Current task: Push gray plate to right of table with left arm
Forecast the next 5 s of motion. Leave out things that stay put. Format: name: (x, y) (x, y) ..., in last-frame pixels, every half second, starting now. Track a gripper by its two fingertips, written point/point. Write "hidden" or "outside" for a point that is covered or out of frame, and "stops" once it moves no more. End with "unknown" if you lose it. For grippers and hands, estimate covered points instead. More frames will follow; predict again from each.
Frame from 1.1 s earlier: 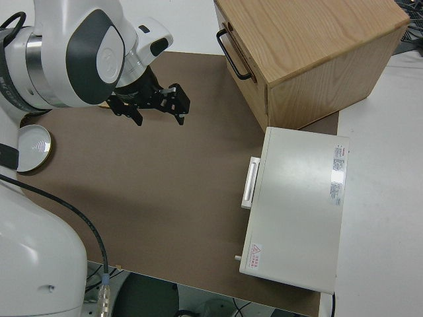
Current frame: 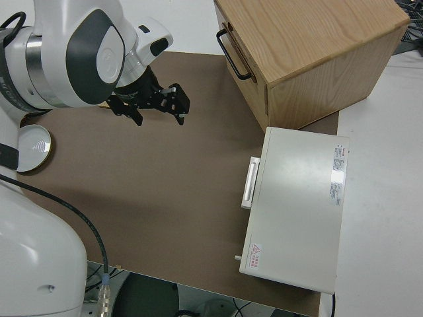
gray plate: (28, 149) (28, 149) (28, 149) (28, 149) (28, 149) (28, 149) (28, 149) (24, 151) (19, 154) (31, 156) (45, 158)

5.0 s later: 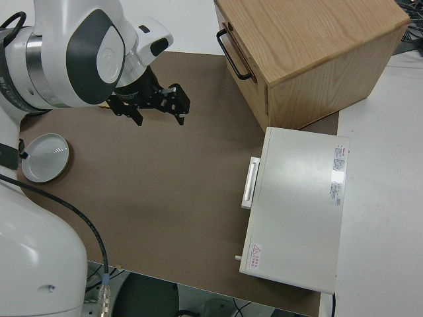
gray plate: (45, 158) (73, 167) (102, 176) (125, 183) (138, 184) stops
left black gripper: (25, 158)/(27, 155) (52, 169)/(54, 166) (78, 180)/(80, 177) (100, 188)/(102, 185) (112, 190)/(114, 187) (101, 180)/(103, 177) (89, 170)/(91, 166) outside outside outside outside

